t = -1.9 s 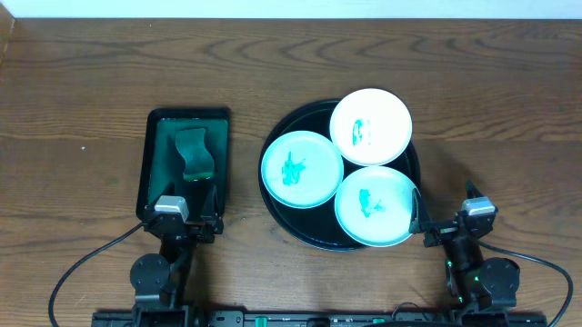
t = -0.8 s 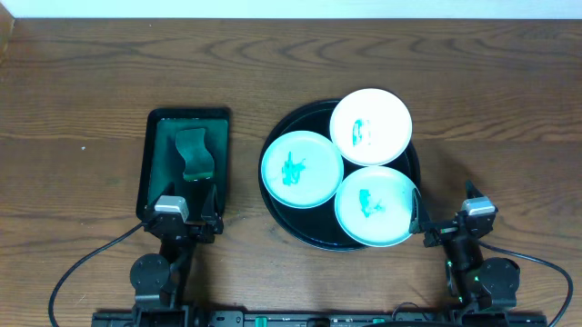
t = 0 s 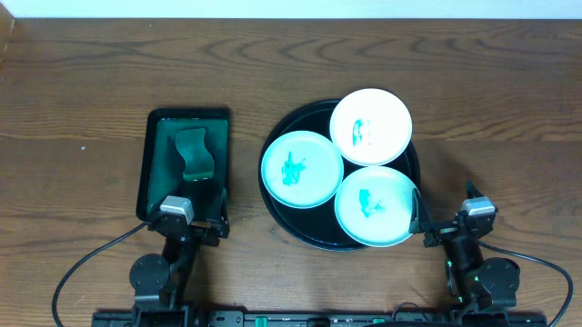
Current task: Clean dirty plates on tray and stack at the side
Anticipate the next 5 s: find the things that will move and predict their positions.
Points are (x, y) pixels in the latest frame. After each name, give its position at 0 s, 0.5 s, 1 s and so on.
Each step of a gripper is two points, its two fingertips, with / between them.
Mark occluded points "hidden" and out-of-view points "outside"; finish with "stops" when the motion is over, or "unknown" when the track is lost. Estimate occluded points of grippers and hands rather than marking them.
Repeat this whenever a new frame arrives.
robot's left gripper: (185, 183)/(223, 189) (189, 162)/(226, 166) (184, 159)/(221, 156) (182, 165)/(220, 162) stops
robot's right gripper: (415, 190)/(463, 183) (415, 190)/(463, 183) (414, 190)/(463, 182) (403, 194)/(437, 187) (378, 226)/(404, 195) (367, 179)/(403, 169) (328, 150)/(367, 138) (316, 153)/(354, 147) (324, 162)/(347, 163) (325, 156)/(340, 158) (328, 165)/(332, 166)

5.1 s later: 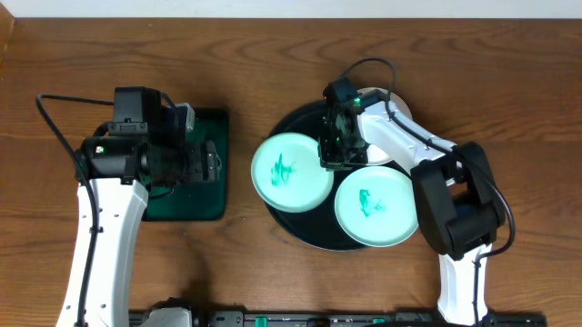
green sponge: (195, 154) (195, 154) (195, 154) (195, 154) (195, 154) (193, 150) (180, 122) (148, 81) stops
robot's left gripper: (182, 164)/(219, 161) (182, 164)/(219, 161) (180, 156)/(207, 153) (190, 152)/(207, 149) (187, 149)/(204, 146) (197, 151)/(199, 151) (177, 113)/(179, 112) (147, 94)/(150, 93) stops

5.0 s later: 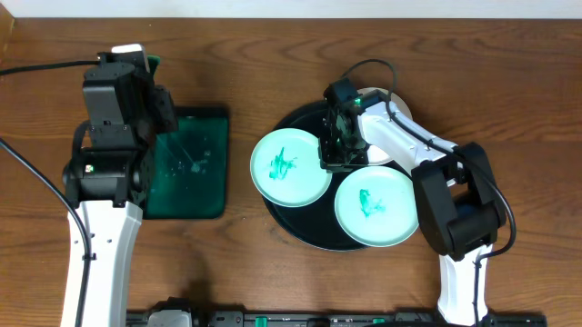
green sponge: (146, 78) (146, 77) (163, 112) (192, 136) (230, 139) (278, 156) (290, 165) (306, 173) (276, 165) (270, 157) (281, 166)
robot's left gripper: (145, 90)/(148, 89) (144, 88)/(147, 88) (153, 111)/(155, 111) (184, 142)/(186, 141) (221, 135)/(223, 134) (279, 154)/(281, 154) (287, 162)/(289, 161) (317, 171)/(319, 171) (264, 166)/(266, 166) (280, 155)/(282, 155) (310, 172)/(312, 173)

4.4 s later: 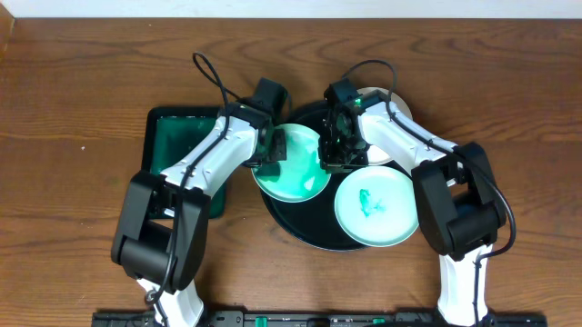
green sponge: (268, 155) (279, 164) (290, 173) (292, 175) (282, 165) (282, 155) (298, 160) (285, 159) (229, 147) (199, 150) (202, 153)
mint green plate: (291, 163) (292, 166) (292, 170) (292, 169) (286, 164) (287, 164) (287, 168) (287, 170) (287, 172) (308, 166) (328, 147)
robot's left gripper: (269, 155)/(271, 155) (307, 170)/(309, 171) (310, 177)/(312, 177) (280, 175)/(282, 176) (265, 163)/(267, 164) (265, 150)/(267, 150) (301, 158)/(303, 157) (296, 158)/(298, 157) (225, 142)/(227, 142) (194, 146)/(196, 145) (199, 152)/(201, 152)
robot's right gripper: (329, 171)/(329, 171) (329, 171)/(329, 171) (330, 172)/(330, 172) (328, 173)/(328, 173) (323, 173)/(323, 173) (324, 173)/(324, 173) (326, 174)/(326, 174) (326, 174)/(326, 174) (326, 174)/(326, 174) (347, 156)/(347, 156) (365, 137)/(365, 137)

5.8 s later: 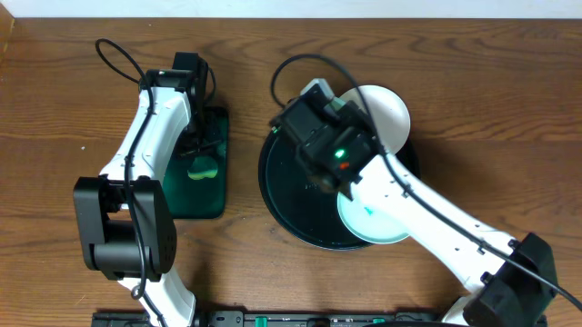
mint green plate: (335, 129) (334, 129) (330, 133) (324, 138) (321, 139) (333, 130) (411, 109) (497, 108) (496, 131) stops
robot's right gripper: (356, 114)/(356, 114) (352, 110)/(352, 110) (355, 112)/(355, 112) (340, 118)/(340, 118) (344, 125)/(344, 125) (363, 125)/(363, 125) (457, 96)/(457, 96) (563, 129)/(563, 129) (528, 149)/(535, 154) (503, 112)/(528, 126) (422, 156)/(449, 164)

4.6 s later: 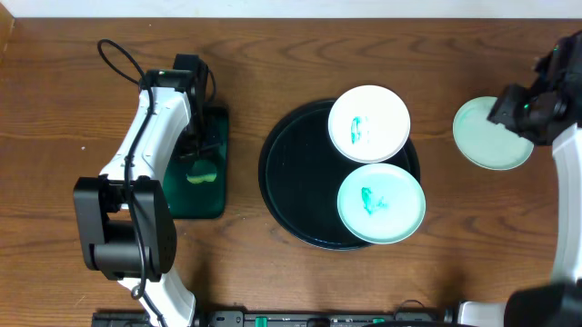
green sponge: (203, 156) (203, 156) (203, 156) (203, 156) (206, 155) (242, 155) (292, 166) (319, 179) (339, 189) (328, 192) (305, 186)
mint green plate: (381, 203) (381, 203) (381, 203) (370, 200) (346, 193) (329, 193) (328, 193) (328, 193) (328, 193) (327, 193) (320, 191)
white plate: (369, 124) (369, 124) (369, 124) (367, 122) (364, 118) stops
robot's left gripper: (199, 156)/(201, 156) (199, 156)/(201, 156) (199, 156)/(201, 156) (199, 156)/(201, 156) (199, 155)/(201, 154) (240, 146)/(242, 146) (299, 162)/(301, 162) (310, 182)/(312, 182) (346, 189)/(348, 189) (324, 191)/(326, 191) (298, 185)/(301, 185)
robot's right gripper: (490, 111)/(518, 124) (413, 171)/(439, 179) (400, 213)/(423, 223) (407, 218)/(407, 218) (378, 202)/(378, 202) (366, 197)/(366, 197) (365, 196)/(365, 196) (365, 196)/(365, 196) (365, 197)/(365, 197) (364, 196)/(364, 196) (358, 196)/(358, 196)

